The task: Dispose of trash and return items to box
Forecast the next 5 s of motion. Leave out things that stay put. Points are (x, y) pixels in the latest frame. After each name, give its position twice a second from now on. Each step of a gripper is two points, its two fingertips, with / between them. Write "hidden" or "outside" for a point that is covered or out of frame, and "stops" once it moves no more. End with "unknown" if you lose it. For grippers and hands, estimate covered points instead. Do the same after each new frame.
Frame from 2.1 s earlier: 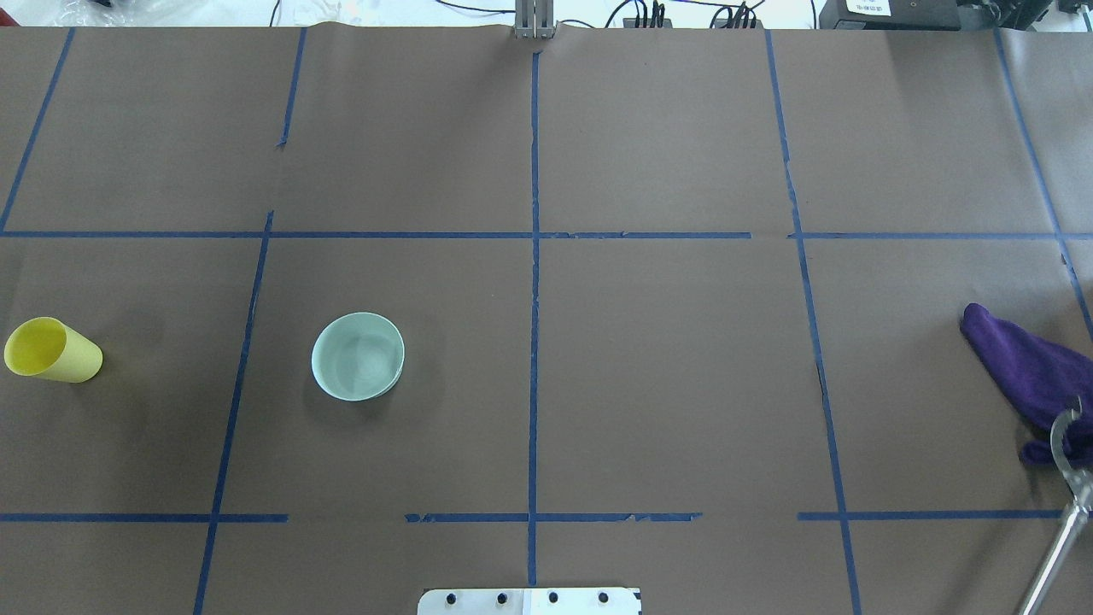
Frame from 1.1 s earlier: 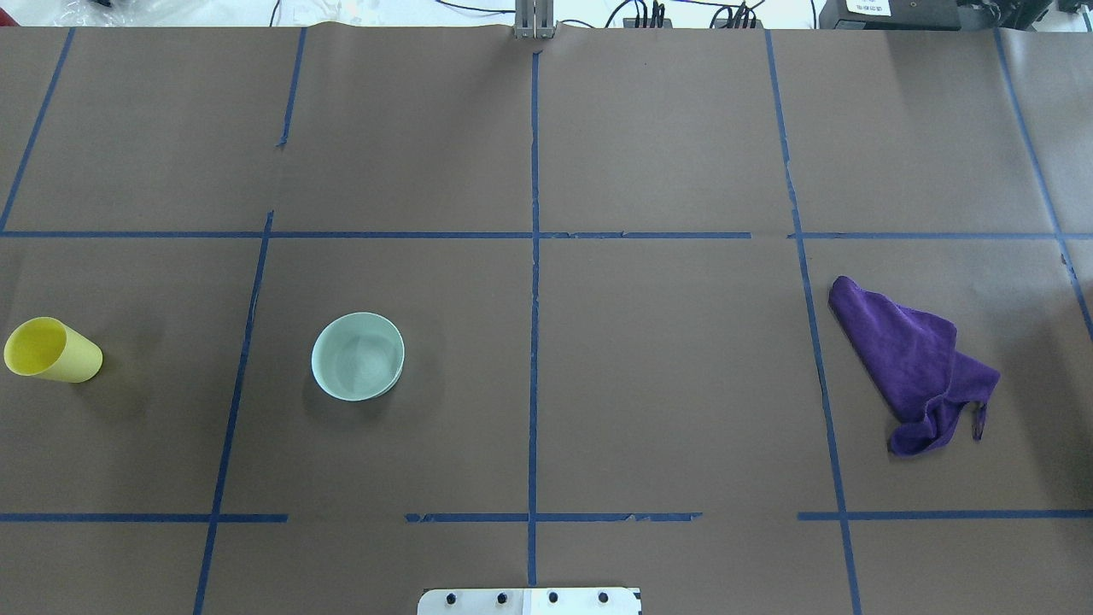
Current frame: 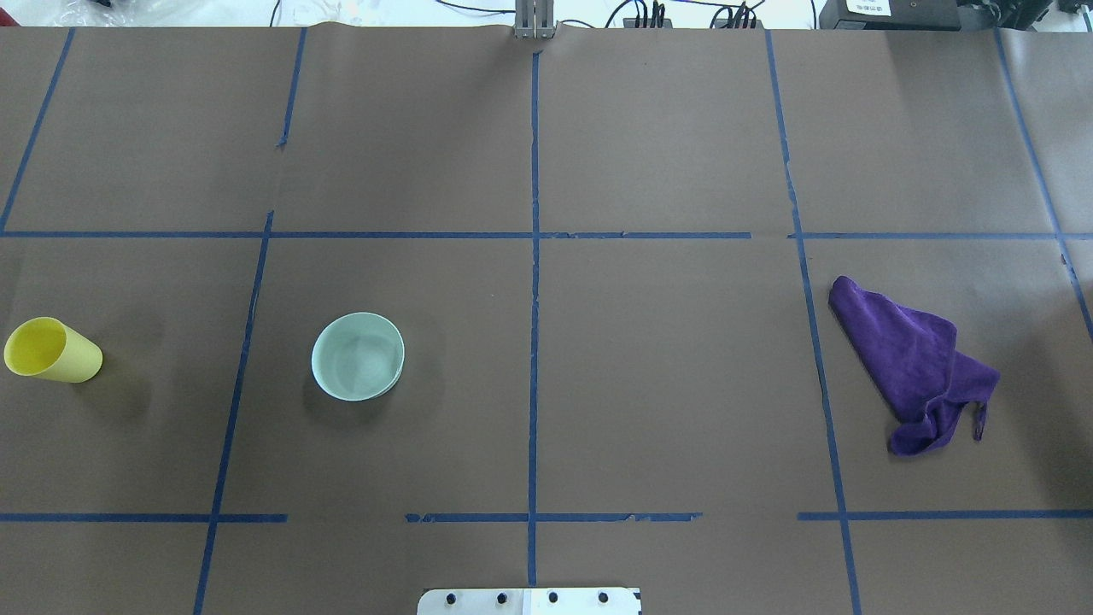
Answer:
yellow cup: (53, 350) (53, 350) (53, 350) (53, 350) (53, 350) (54, 350) (54, 340) (35, 317) (43, 285) hidden hidden
robot's left gripper: outside outside/(39, 284) outside/(13, 308) outside/(32, 329) outside/(50, 349) (13, 342)/(47, 350) (38, 339)/(40, 339) outside/(1, 315) (10, 281)/(12, 281) outside outside
robot's right gripper: outside outside outside outside outside outside outside outside (1001, 262)/(1073, 267) (942, 321)/(1011, 332) (886, 379)/(955, 385)

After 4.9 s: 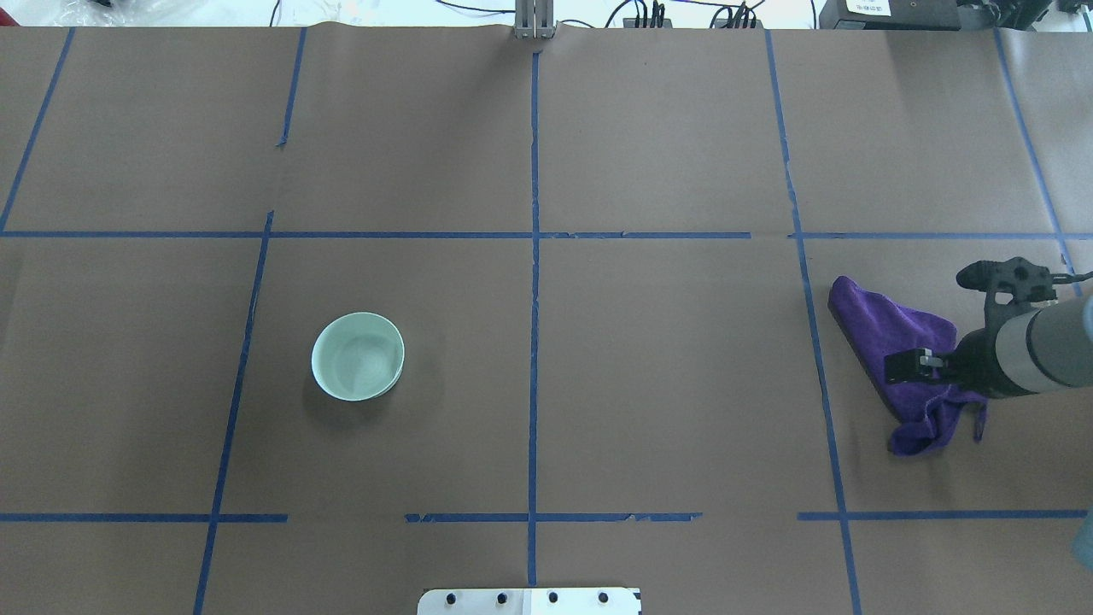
purple cloth: (910, 362) (910, 362) (910, 362) (910, 362) (914, 357) (931, 364) (950, 351) (976, 320) (1010, 293) (1034, 281) (1041, 279)
robot's right gripper: (893, 370)/(961, 377) (881, 402)/(949, 406) (894, 407)/(955, 411) (925, 411)/(939, 412) (940, 401)/(941, 401) (966, 360)/(967, 360) (1003, 314)/(1004, 314) (1066, 261)/(1066, 261) outside outside outside

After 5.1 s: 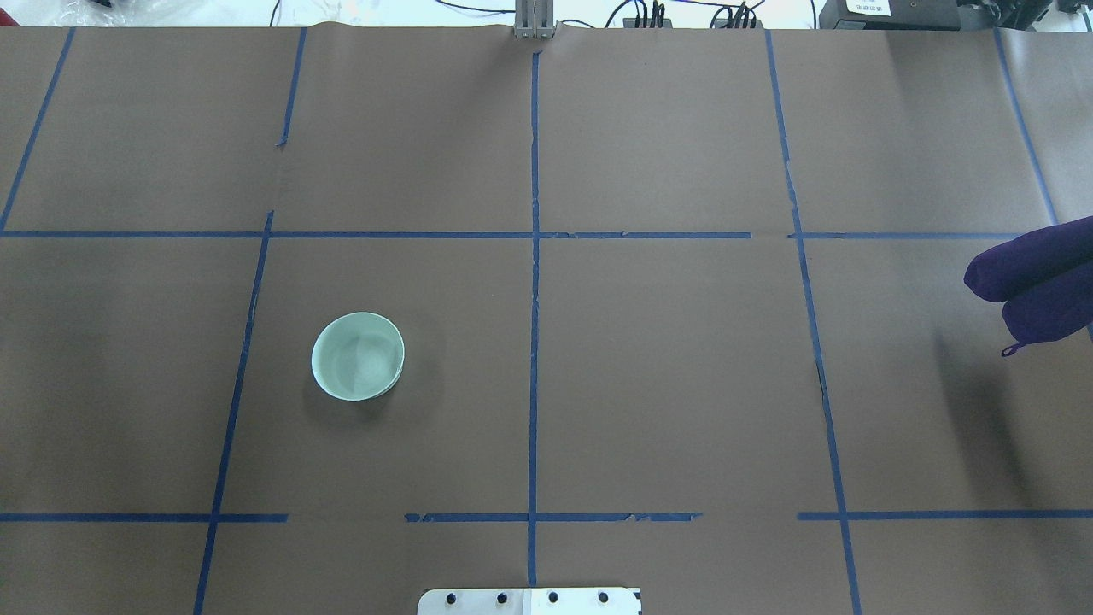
robot's left gripper: outside outside outside outside outside (15, 225)/(80, 219) (140, 275)/(203, 261) (265, 326)/(329, 309) (297, 358)/(359, 342) (308, 368)/(361, 354) (334, 363)/(341, 361)

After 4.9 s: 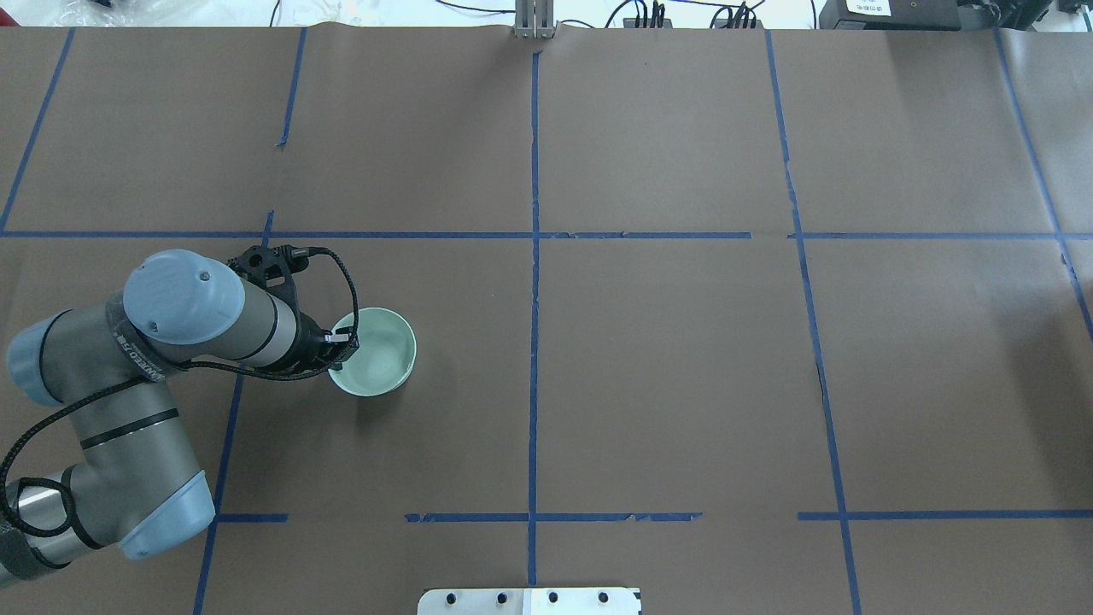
pale green bowl: (371, 352) (357, 329) (267, 234) (132, 177) hidden hidden hidden hidden hidden hidden hidden
robot's left gripper: (331, 364)/(344, 361) (322, 351)/(324, 351) (236, 253)/(238, 252) (98, 183)/(100, 183) outside outside outside outside outside outside outside

